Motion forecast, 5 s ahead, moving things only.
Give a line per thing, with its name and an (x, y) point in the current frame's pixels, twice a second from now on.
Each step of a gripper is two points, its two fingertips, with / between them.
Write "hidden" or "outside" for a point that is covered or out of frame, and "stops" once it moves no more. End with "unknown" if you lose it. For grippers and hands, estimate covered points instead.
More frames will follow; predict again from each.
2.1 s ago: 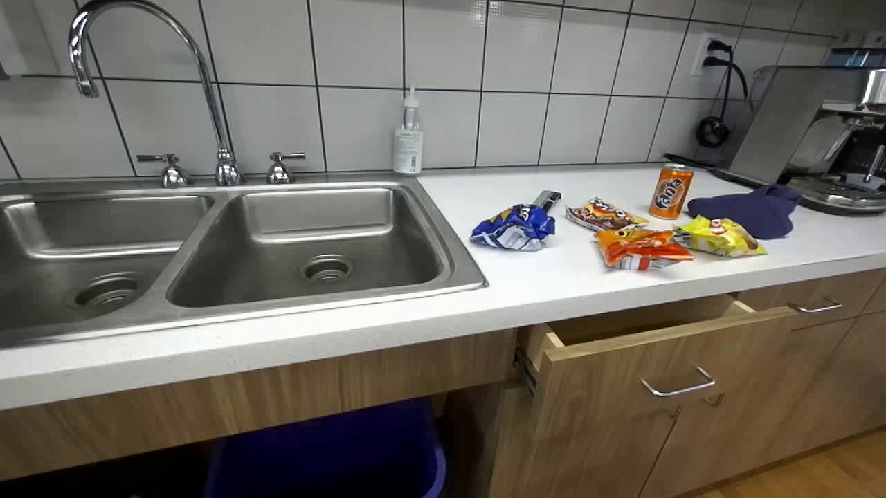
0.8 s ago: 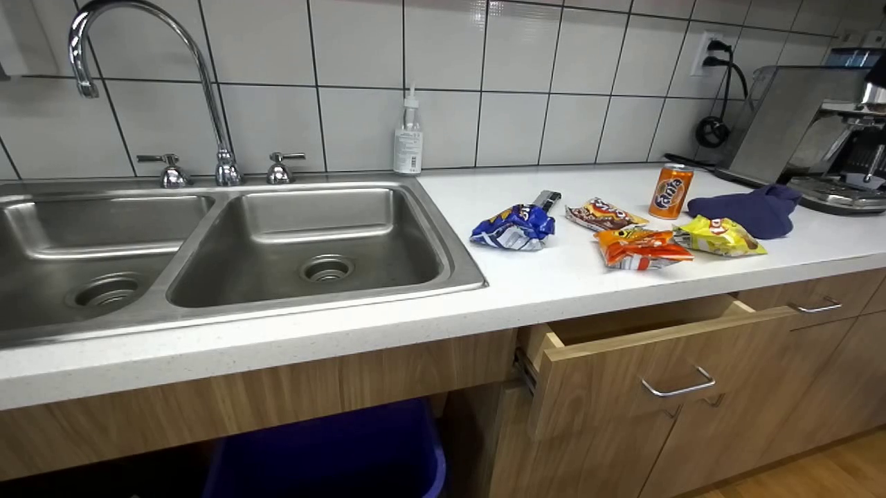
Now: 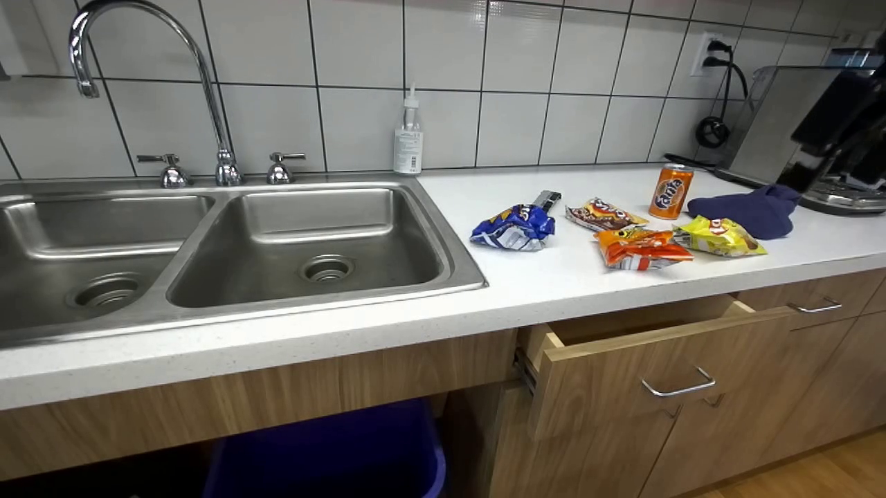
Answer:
gripper: (857, 178)/(797, 188) (804, 218)/(750, 229) (764, 249)/(714, 260) (739, 267)/(691, 278) (736, 268)/(687, 279) (736, 277)/(687, 288) (721, 301)/(675, 313) (701, 307)/(658, 319) (691, 315)/(650, 328) (689, 316)/(649, 330) (696, 322)/(653, 335)

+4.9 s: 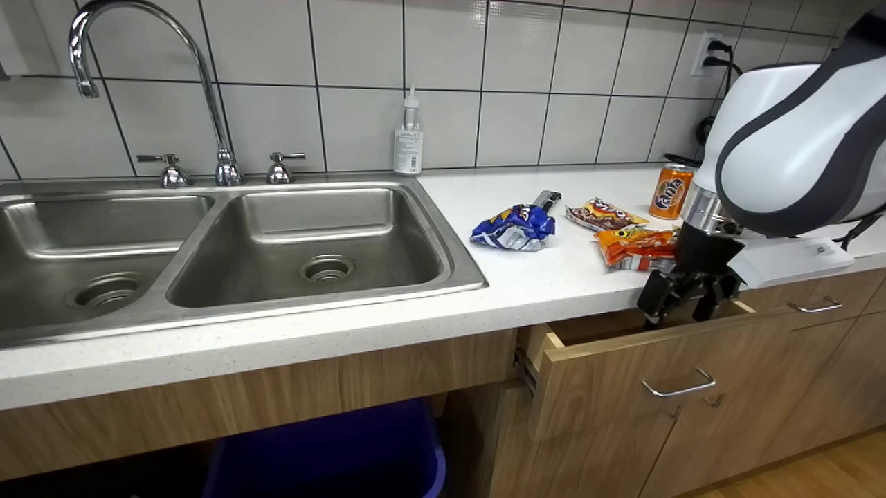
wooden drawer with metal handle: (648, 358) (651, 362) (661, 369) (672, 380) (681, 387) (690, 395) stops
gripper: (695, 321)/(653, 334) (703, 327)/(658, 339) (719, 339)/(670, 349) (737, 353)/(685, 362) (756, 367)/(701, 378) (769, 381)/(712, 390) (776, 386)/(717, 395) (773, 369)/(712, 375) (764, 327)/(703, 331) (759, 282)/(698, 282) (768, 252)/(707, 250)

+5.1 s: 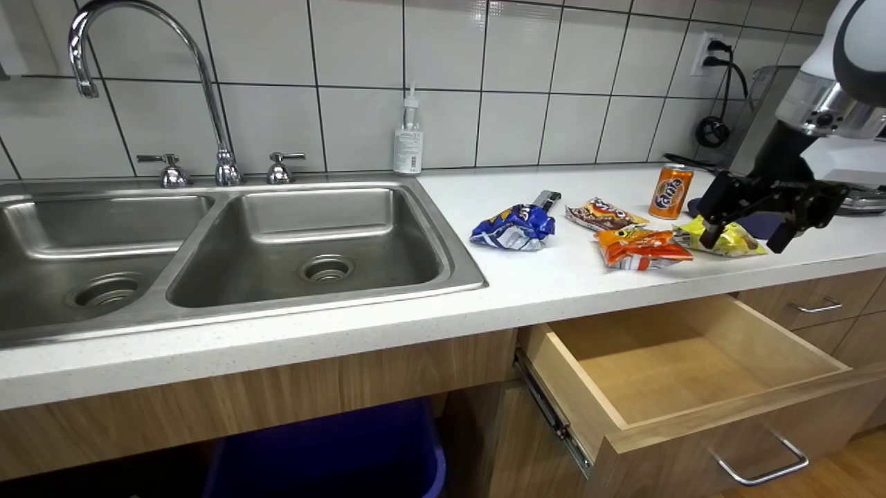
gripper: (769, 248)/(708, 246) (785, 221)/(724, 219) (802, 207)/(740, 204) (801, 204)/(741, 201) (795, 205)/(735, 202) (795, 205)/(735, 202) (795, 205)/(735, 202) (792, 207)/(732, 203) (781, 212)/(723, 206) (765, 214)/(710, 208) (751, 222)/(698, 215)

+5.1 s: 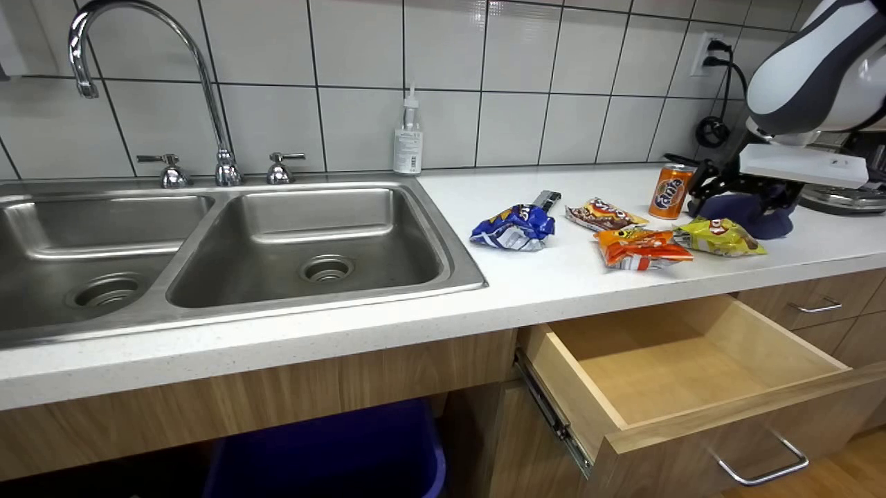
yellow Lay's chip bag: (718, 237) (718, 237) (718, 237) (719, 238) (722, 240) (727, 245) (733, 252) (739, 259) (739, 270) (717, 337) (706, 372)
gripper: (749, 222)/(697, 216) (747, 228)/(695, 222) (746, 234)/(695, 228) (741, 239)/(690, 234) (742, 241)/(691, 235) (752, 246)/(699, 241) (762, 251)/(708, 246) (765, 258)/(710, 254) (761, 262)/(707, 260) (768, 258)/(714, 257) (774, 250)/(719, 249)

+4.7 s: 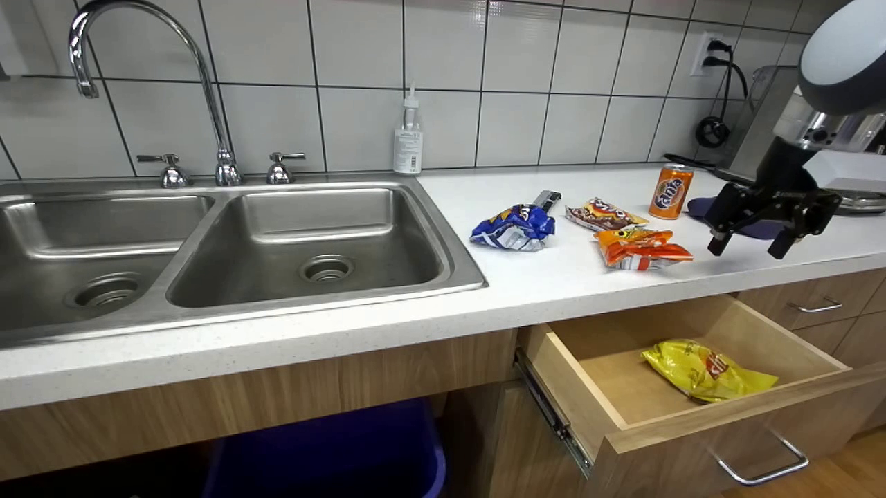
gripper: (772, 255)/(717, 254) (774, 249)/(719, 248) (775, 249)/(720, 248) (775, 249)/(720, 248) (772, 248)/(717, 247) (752, 235)/(699, 233) (720, 225)/(669, 223) (687, 227)/(640, 225) (661, 226)/(617, 225) (649, 228)/(606, 228) (649, 229)/(606, 229)

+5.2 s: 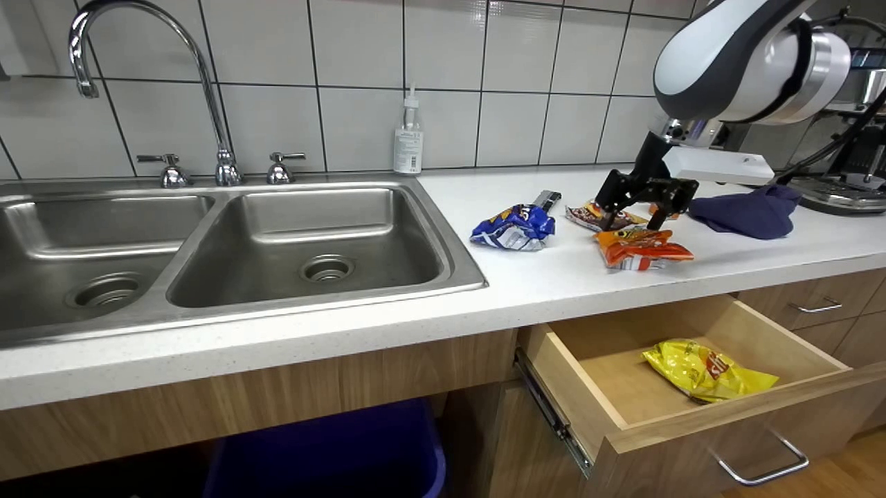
orange Cheetos bag: (642, 249) (638, 249) (638, 250) (646, 256) (655, 263) (663, 271) (671, 285) (661, 324) (629, 353) stops
gripper: (649, 231)/(606, 230) (638, 232)/(595, 232) (635, 240)/(592, 240) (638, 246)/(596, 247) (648, 244)/(606, 246) (659, 252)/(618, 255) (670, 259)/(629, 263) (684, 262)/(644, 268) (698, 269)/(658, 276) stops

